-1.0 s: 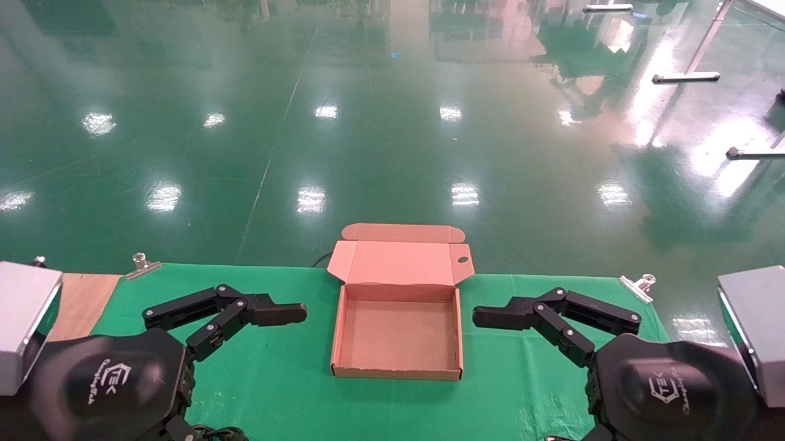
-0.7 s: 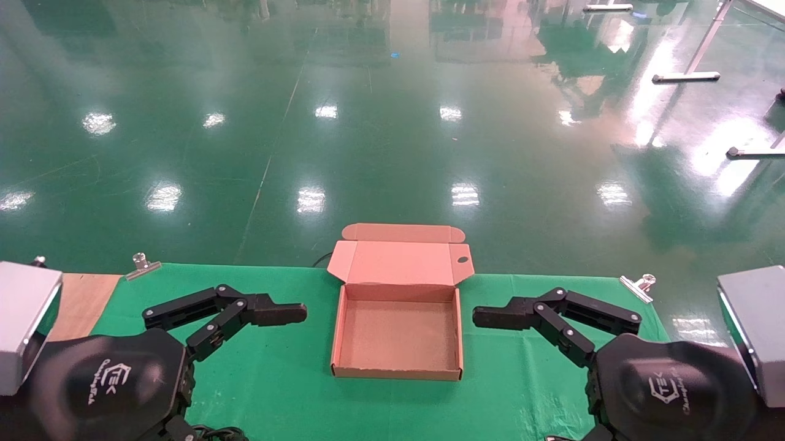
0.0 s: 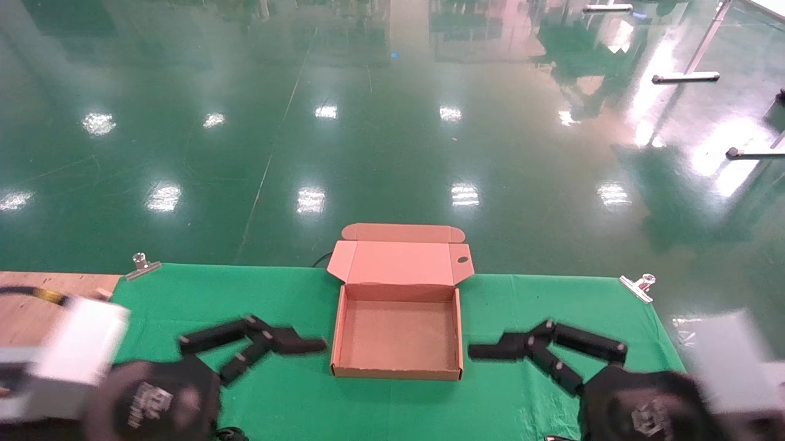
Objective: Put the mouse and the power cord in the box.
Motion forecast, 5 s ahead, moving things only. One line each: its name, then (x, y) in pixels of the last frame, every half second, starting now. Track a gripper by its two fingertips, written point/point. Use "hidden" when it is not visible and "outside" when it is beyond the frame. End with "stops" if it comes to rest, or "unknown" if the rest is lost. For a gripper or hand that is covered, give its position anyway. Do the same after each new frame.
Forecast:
black power cord: (206, 439) (206, 439) (206, 439) (206, 439) (206, 439) (206, 439) (200, 440) (216, 393) (318, 254) (386, 223) (402, 265)
black wired mouse: hidden hidden hidden hidden hidden hidden hidden (605, 398) (510, 254) (480, 246) (490, 286)
robot's left gripper: outside/(314, 366) outside/(265, 405) outside/(204, 403) outside/(187, 407) outside/(181, 404) outside/(179, 423) outside/(177, 440) (195, 407)/(198, 397) (288, 262)/(290, 253) (365, 220)/(365, 212) (380, 262)/(379, 255)
robot's right gripper: outside/(482, 387) outside/(542, 408) outside/(570, 403) outside/(561, 416) outside/(567, 420) outside/(573, 432) outside (564, 388)/(562, 383) (519, 242)/(519, 238) (488, 207)/(487, 202) (498, 239)/(497, 235)

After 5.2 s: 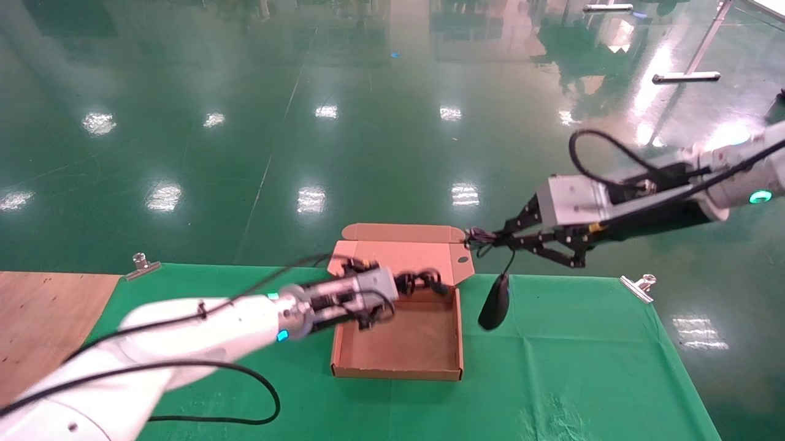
black power cord: (404, 283) (386, 300) (385, 307) stops
black wired mouse: (494, 300) (500, 298) (473, 311) (395, 328) (398, 340) (400, 341) (398, 347) stops
robot's left gripper: (380, 283)/(379, 276) (377, 301)/(376, 293) (374, 299)/(369, 281) (297, 311)/(285, 276) (253, 327)/(237, 284) (251, 328)/(234, 285) (264, 325)/(245, 281) (290, 318)/(270, 270) (304, 325)/(286, 267) (304, 367)/(294, 286) (290, 440)/(293, 328)
robot's right gripper: (501, 251)/(500, 246) (496, 276)/(495, 272) (457, 282)/(456, 278) (397, 295)/(396, 290) (385, 319)/(384, 315) (400, 318)/(400, 314) (397, 329)/(397, 313) (388, 351)/(395, 314) (396, 361)/(412, 307) (429, 385)/(443, 311) outside/(482, 351)

